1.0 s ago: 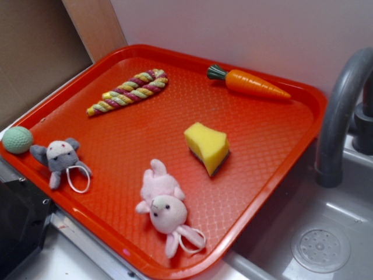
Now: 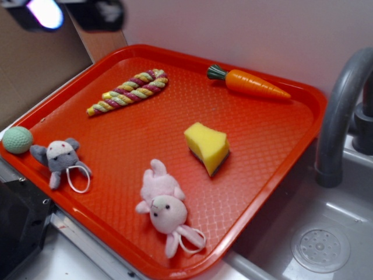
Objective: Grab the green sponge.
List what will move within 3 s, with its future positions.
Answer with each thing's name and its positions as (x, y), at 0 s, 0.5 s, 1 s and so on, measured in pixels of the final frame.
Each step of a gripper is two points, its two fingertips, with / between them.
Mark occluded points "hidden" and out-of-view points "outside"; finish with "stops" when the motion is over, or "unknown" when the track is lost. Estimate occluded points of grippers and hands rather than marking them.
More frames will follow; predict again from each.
yellow sponge with dark green pad: (208, 147) (208, 147) (208, 147) (208, 147) (205, 148) (187, 132) (152, 79)
black robot gripper: (52, 28)/(87, 28) (155, 78)/(216, 67) (185, 130)/(240, 115) (182, 139)/(228, 125) (189, 150)/(228, 142) (175, 132)/(202, 132) (142, 78)/(167, 83)

